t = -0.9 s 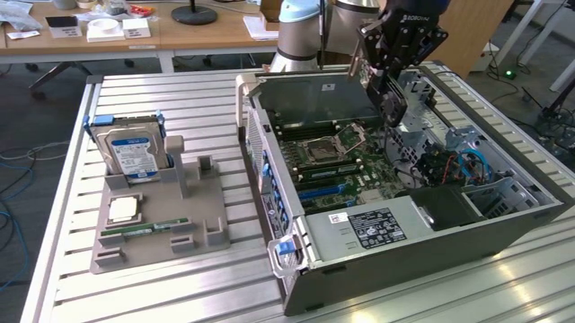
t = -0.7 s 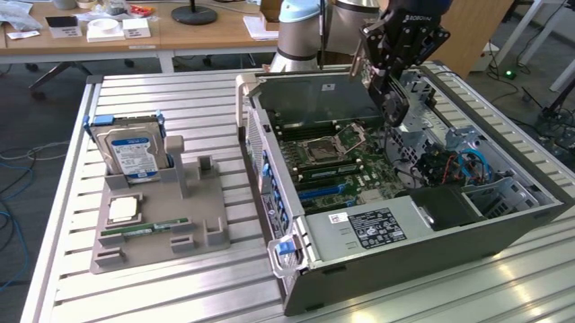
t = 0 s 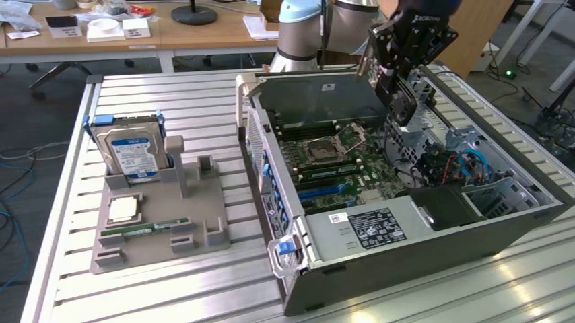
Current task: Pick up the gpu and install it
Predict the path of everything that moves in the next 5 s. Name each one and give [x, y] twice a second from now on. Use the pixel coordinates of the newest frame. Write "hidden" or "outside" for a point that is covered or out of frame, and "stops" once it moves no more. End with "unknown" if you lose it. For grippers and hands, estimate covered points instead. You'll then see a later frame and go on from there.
graphics card with black fan: [390, 88] [395, 87] stops

